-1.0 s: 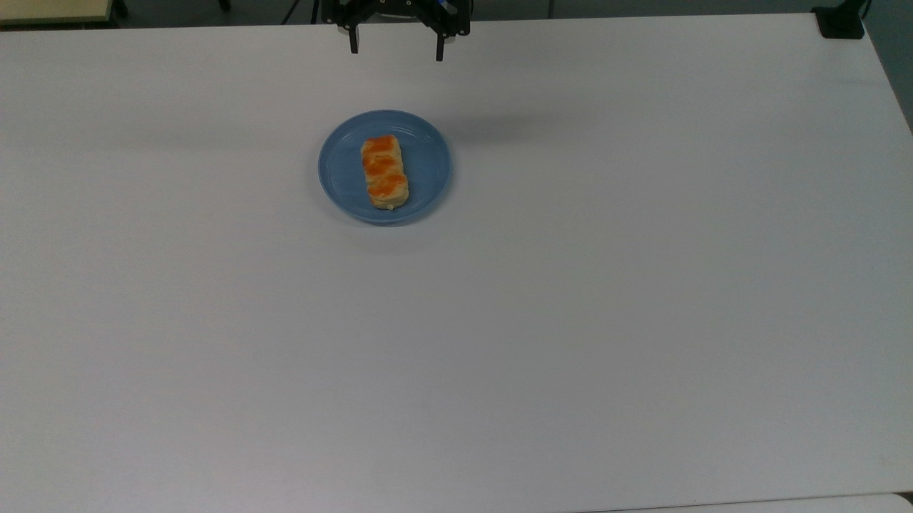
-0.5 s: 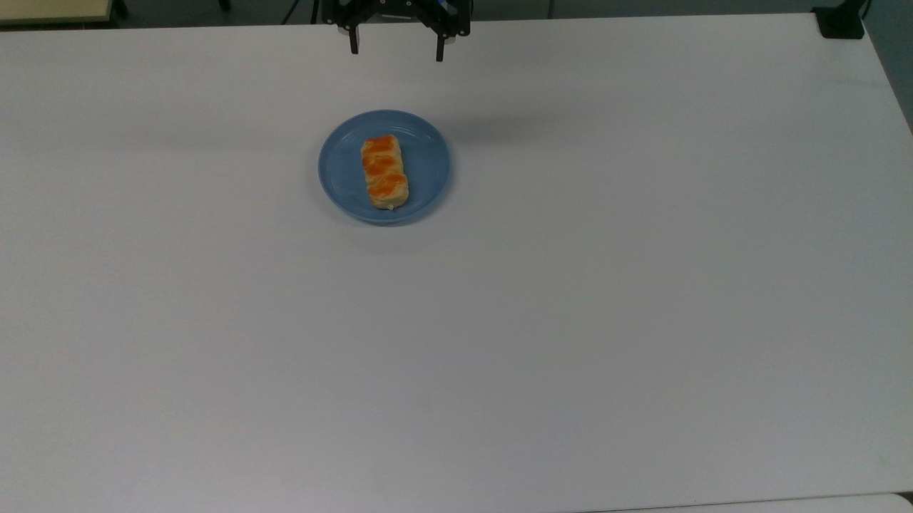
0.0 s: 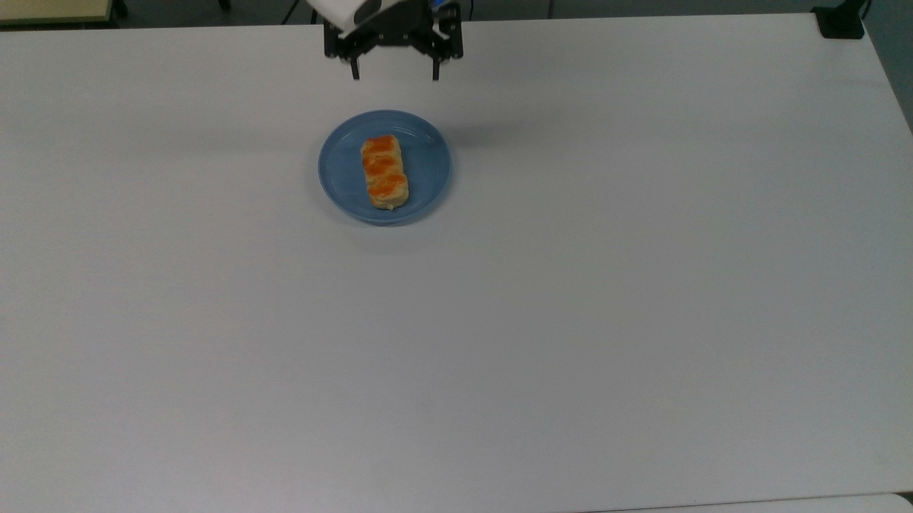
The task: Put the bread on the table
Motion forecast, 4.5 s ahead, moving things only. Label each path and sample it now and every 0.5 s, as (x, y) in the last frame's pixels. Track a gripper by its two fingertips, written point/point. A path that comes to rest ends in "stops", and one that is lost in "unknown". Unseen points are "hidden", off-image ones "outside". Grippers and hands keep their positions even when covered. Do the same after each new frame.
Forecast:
golden bread roll: (385, 172) (385, 172) (381, 172) (376, 182) (379, 254) (390, 285) stops
gripper: (361, 72)/(432, 73) (355, 156)/(414, 156) (357, 166)/(403, 165) (364, 175)/(390, 174) (364, 244)/(393, 244) (371, 276)/(410, 276) (347, 247)/(416, 248) (323, 116)/(402, 121) (325, 56)/(404, 61) (326, 55)/(404, 60)

